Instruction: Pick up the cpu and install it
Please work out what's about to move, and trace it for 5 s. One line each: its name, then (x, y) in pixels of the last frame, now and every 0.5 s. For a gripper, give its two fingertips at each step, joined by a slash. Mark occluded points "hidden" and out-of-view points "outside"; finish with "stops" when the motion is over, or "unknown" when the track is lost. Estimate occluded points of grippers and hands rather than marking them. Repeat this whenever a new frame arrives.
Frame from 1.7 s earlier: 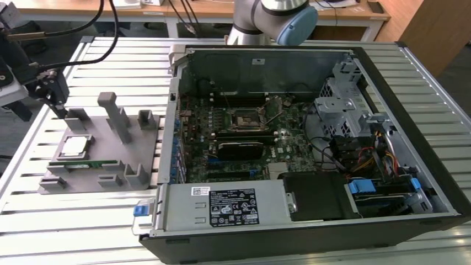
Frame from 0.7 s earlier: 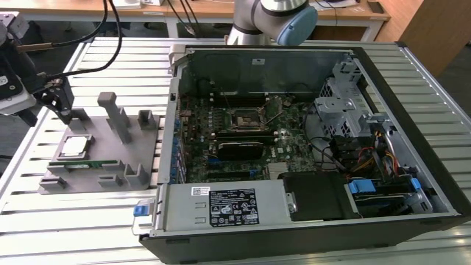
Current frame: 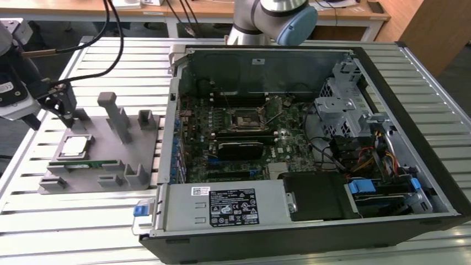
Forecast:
gripper: (73, 128)/(43, 130) (76, 130)/(43, 132) (78, 132)/(46, 135) (80, 135)/(48, 137) (81, 137)/(50, 139) (83, 138)/(51, 141) (84, 139)/(53, 142) (85, 140)/(54, 142) (86, 142)/(56, 144) stops

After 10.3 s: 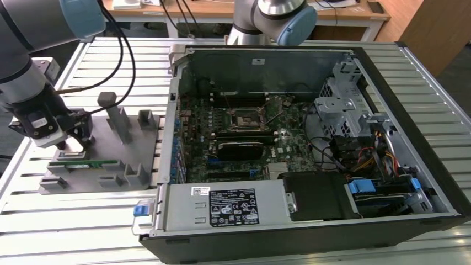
silver square CPU: (74, 145) (73, 143) (71, 142) (70, 140) (68, 139) (68, 138) (67, 137) stops
gripper: (88, 147)/(67, 149) (86, 146)/(66, 147) (85, 144)/(64, 145) (84, 143)/(63, 144) (83, 141)/(61, 142) (82, 140)/(61, 142) (82, 140)/(60, 141) stops

